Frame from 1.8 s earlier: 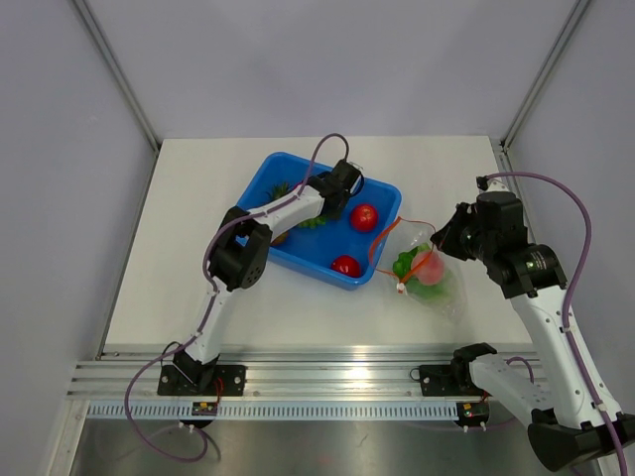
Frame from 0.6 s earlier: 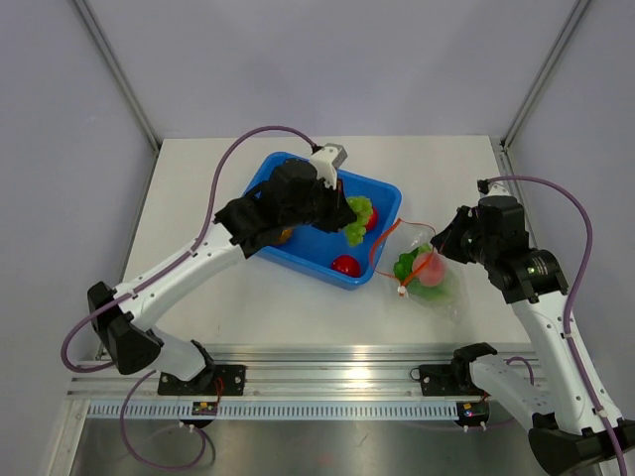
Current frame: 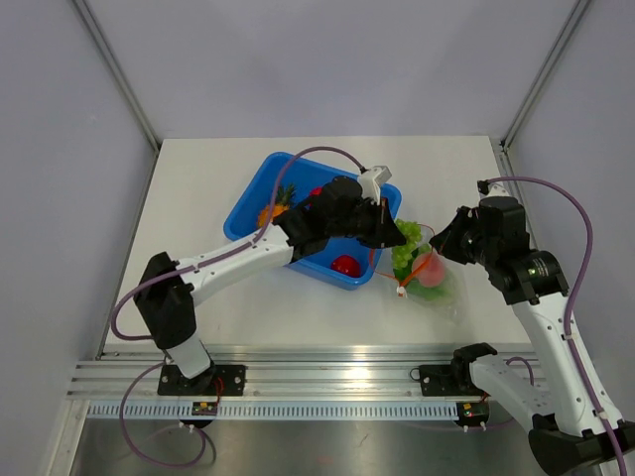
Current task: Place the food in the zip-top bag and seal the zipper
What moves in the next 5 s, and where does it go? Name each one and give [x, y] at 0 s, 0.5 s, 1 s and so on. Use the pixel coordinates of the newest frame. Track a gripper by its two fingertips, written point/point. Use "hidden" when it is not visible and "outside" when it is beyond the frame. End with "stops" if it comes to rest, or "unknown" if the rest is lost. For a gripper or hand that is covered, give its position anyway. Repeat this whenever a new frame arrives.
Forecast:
green grape bunch: [406, 242] [413, 262] [409, 266] [407, 266] [407, 267] [407, 266] [407, 266] [406, 266] [404, 270] [402, 273] [407, 282]
red tomato: hidden hidden hidden [363, 217] [363, 217] [362, 217] [357, 219] [361, 210] [389, 240] [408, 262] [415, 272]
clear zip-top bag with orange zipper: [420, 269] [422, 273] [424, 275] [423, 275] [423, 275] [423, 275] [423, 275] [422, 275] [421, 277] [421, 283] [429, 299]
pink peach: [429, 270] [435, 276] [432, 282] [433, 282] [434, 282] [433, 281] [433, 281] [432, 281] [430, 282] [429, 285] [435, 301]
green leafy lettuce: [429, 288] [435, 292] [438, 293] [439, 293] [440, 293] [440, 292] [440, 292] [439, 292] [436, 292] [434, 297] [438, 314]
robot's left gripper: [405, 241]/[405, 241] [415, 260]/[415, 260] [400, 255]/[426, 264] [365, 233]/[380, 241] [334, 216]/[362, 220] [347, 206]/[376, 206] [348, 218]/[372, 217] [351, 205]/[376, 207] [386, 259]/[409, 265] [403, 256]/[425, 260] [412, 269]/[434, 273]
robot's right gripper: [433, 241]/[433, 241] [432, 241]/[432, 241] [432, 241]/[432, 241] [431, 242]/[431, 242] [431, 242]/[431, 242] [429, 242]/[429, 242] [428, 242]/[428, 242] [428, 241]/[428, 241] [426, 242]/[426, 242] [420, 245]/[420, 245] [421, 254]/[421, 254]

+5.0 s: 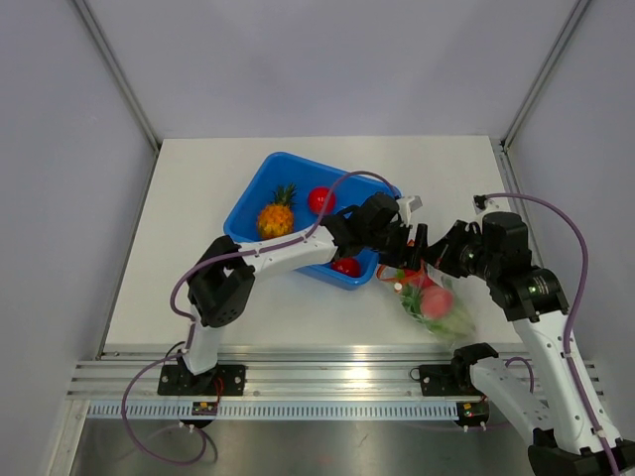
green grape bunch: [407, 282] [407, 285] [405, 284] [402, 282] [397, 286] [398, 290] [402, 292] [406, 294] [411, 285] [405, 271] [407, 267]
red tomato: [415, 272] [409, 279] [405, 280] [401, 274] [400, 280] [399, 285] [399, 287] [398, 288] [403, 284] [399, 273] [399, 270]
clear zip-top bag with orange zipper: [429, 299] [425, 300] [423, 298] [424, 293] [418, 302] [416, 307] [417, 308] [419, 308] [422, 303] [413, 289] [413, 285]
green leafy lettuce: [439, 314] [435, 316] [433, 313] [435, 307] [425, 319] [422, 326] [424, 327] [426, 327] [430, 323] [419, 312] [420, 309]
robot's left gripper: [412, 269]/[434, 273] [403, 278]/[428, 285] [397, 278]/[423, 288] [393, 266]/[420, 275] [395, 268]/[423, 278] [393, 271]/[422, 282] [390, 272]/[420, 284] [390, 266]/[419, 278] [391, 257]/[421, 270] [357, 242]/[382, 246] [362, 260]/[381, 262]
robot's right gripper: [421, 254]/[421, 254] [421, 257]/[421, 257] [420, 256]/[420, 256] [412, 244]/[412, 244] [419, 260]/[419, 260] [419, 268]/[419, 268] [419, 267]/[419, 267] [422, 266]/[422, 266] [428, 264]/[428, 264] [435, 256]/[435, 256] [435, 252]/[435, 252]

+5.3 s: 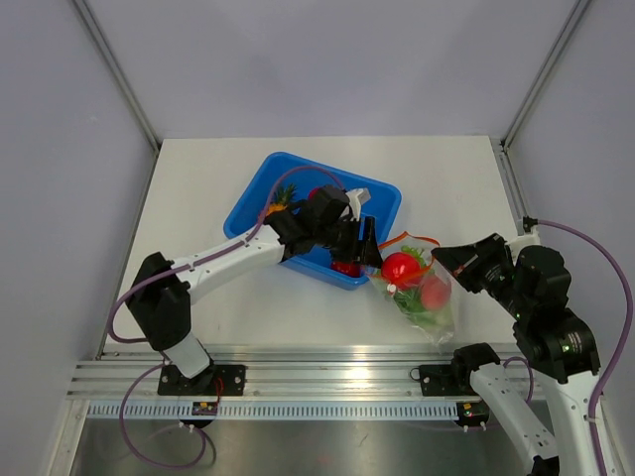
green grape bunch: [409, 266] [409, 259] [415, 245] [423, 243] [423, 240] stops
red tomato: [400, 270] [403, 272] [415, 271] [419, 264] [422, 263] [424, 262] [427, 262] [434, 259] [439, 255] [444, 250] [446, 247]
clear zip-top bag with orange zipper: [415, 284] [414, 275] [420, 260] [428, 260] [429, 257] stops
pink peach: [434, 293] [431, 288] [434, 280] [445, 279] [446, 275] [447, 272] [448, 271] [451, 263] [452, 260] [453, 257] hidden
green leafy lettuce: [422, 307] [413, 299] [406, 285] [418, 285] [418, 281] [418, 278] [418, 277] stops
robot's left gripper: [365, 264]/[383, 265] [381, 260]/[381, 260] [403, 251]/[403, 251] [406, 244]/[406, 244] [411, 239]/[411, 239] stops
robot's right gripper: [434, 250]/[434, 250] [439, 250]/[439, 250] [449, 254]/[449, 254] [461, 244]/[461, 244] [453, 238]/[459, 240] [452, 225]/[463, 229] [418, 249]/[419, 249] [430, 258]/[430, 259] [436, 254]/[436, 254] [441, 236]/[441, 236] [440, 251]/[440, 251]

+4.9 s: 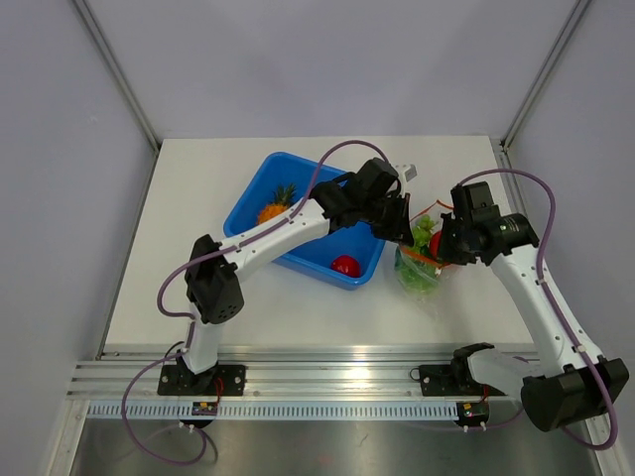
green grape bunch: [421, 235] [422, 237] [420, 237] [418, 236] [417, 243] [416, 258] [409, 262] [400, 275] [398, 273] [397, 272] [394, 269]
red tomato: [446, 246] [446, 250] [445, 246] [443, 245] [442, 244] [442, 244] [432, 248] [418, 249] [413, 246] [409, 242] [405, 239]
clear zip-top bag with orange zipper: [429, 252] [428, 255] [428, 253] [426, 252] [427, 257] [431, 267] [424, 272] [420, 277] [418, 275] [416, 274] [412, 269]
pink peach: hidden [449, 260] hidden hidden hidden [451, 269] [442, 273] [437, 270] [432, 266] [427, 263] [423, 256]
green leafy lettuce: [417, 272] [413, 275] [413, 276] [413, 275] [418, 278] [428, 285] [422, 290] [424, 294] [421, 291] [418, 288] [415, 283]
robot's left gripper: [413, 242]/[413, 242] [414, 240]/[414, 240] [414, 239]/[414, 239] [414, 239]/[414, 239] [407, 237]/[410, 237] [381, 208]/[399, 214] [395, 229]/[400, 257] [405, 227]/[402, 258] [412, 247]/[407, 271] [420, 263]/[419, 268] [421, 264]/[421, 264]
robot's right gripper: [439, 258]/[439, 258] [443, 235]/[454, 238] [438, 261]/[454, 266] [438, 258]/[446, 261] [442, 254]/[442, 254] [443, 250]/[443, 250] [441, 253]/[441, 253] [438, 252]/[438, 252] [434, 248]/[434, 248] [427, 240]/[427, 240] [434, 239]/[442, 234]

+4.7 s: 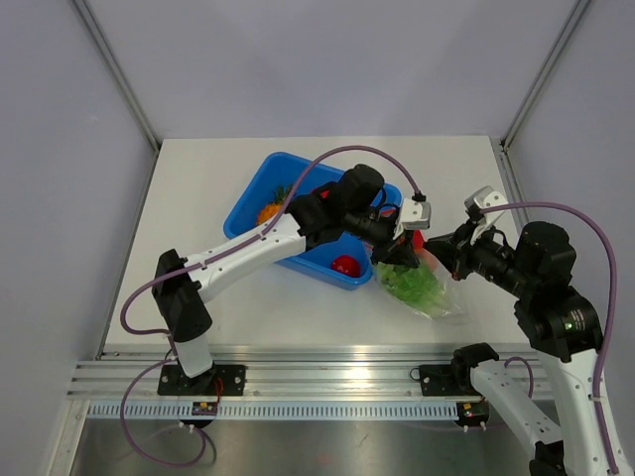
green grape bunch: [396, 272] [392, 266] [388, 263] [383, 264] [384, 267] [387, 275] [387, 281] [386, 286] stops
red tomato: [407, 241] [404, 237] [401, 236] [397, 238] [396, 240] [397, 246] [396, 251] [392, 256] stops
clear zip-top bag with orange zipper: [416, 274] [409, 265] [404, 262] [401, 265] [404, 268] [412, 274] [414, 279] [414, 281] [413, 281] [411, 279] [405, 274]
pink peach: [425, 261] [421, 252] [420, 247] hidden hidden [422, 264] [420, 265] [418, 267] [418, 267] [418, 264] [415, 260]
robot's left gripper: [419, 266]/[419, 266] [418, 261]/[418, 261] [421, 255]/[421, 255] [417, 256]/[417, 256] [416, 255]/[416, 255] [402, 241]/[398, 267] [418, 224]/[416, 247] [422, 238]/[419, 252] [417, 249]/[417, 250] [417, 243]/[417, 243] [419, 236]/[419, 236]
robot's right gripper: [427, 240]/[427, 240] [438, 243]/[458, 231] [426, 249]/[448, 237] [415, 248]/[435, 237] [418, 242]/[418, 242] [422, 248]/[422, 248] [420, 254]/[420, 254] [420, 255]/[420, 255] [420, 254]/[420, 254] [421, 253]/[421, 253] [426, 255]/[440, 244]

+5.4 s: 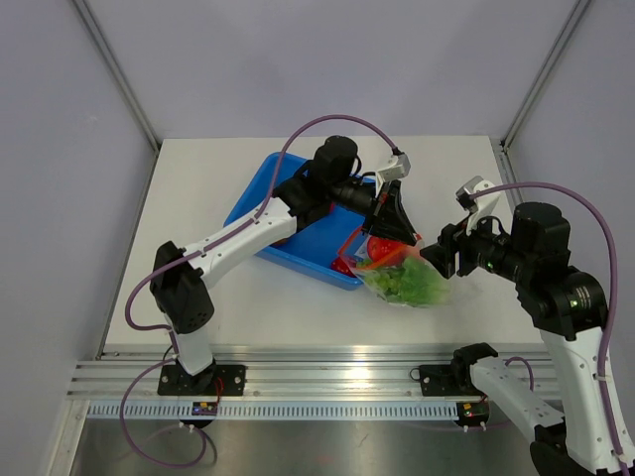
green grape bunch: [385, 281] [383, 285] [390, 285] [395, 283] [400, 276] [394, 275] [374, 282] [375, 283] [376, 282] [377, 278] [378, 277]
red tomato: [386, 249] [385, 253] [390, 254] [395, 253] [401, 249] [397, 250] [380, 257] [379, 257] [379, 256] [384, 254] [387, 253]
clear zip-top bag with orange zipper: [399, 270] [402, 273] [406, 271] [410, 267] [415, 261] [411, 261] [394, 271] [391, 270] [390, 269] [393, 265] [396, 265]
green leafy lettuce: [415, 283] [418, 286] [426, 283] [432, 278] [436, 271] [428, 271] [403, 284] [404, 282] [406, 280] stops
robot's left gripper: [417, 240]/[417, 240] [417, 241]/[417, 241] [422, 240]/[422, 241] [426, 235]/[426, 236] [426, 236]/[426, 236] [414, 243]/[414, 244] [393, 251]/[393, 251] [394, 251]/[394, 251] [396, 250]/[396, 250] [403, 247]/[403, 247] [404, 243]/[404, 243]
robot's right gripper: [421, 250]/[438, 238] [415, 250]/[423, 242] [429, 243]/[429, 243] [436, 235]/[436, 235] [452, 226]/[452, 226] [460, 221]/[460, 221] [487, 206]/[487, 206] [435, 229]/[467, 220] [424, 239]/[426, 238] [442, 233]/[442, 233] [452, 230]/[452, 230]

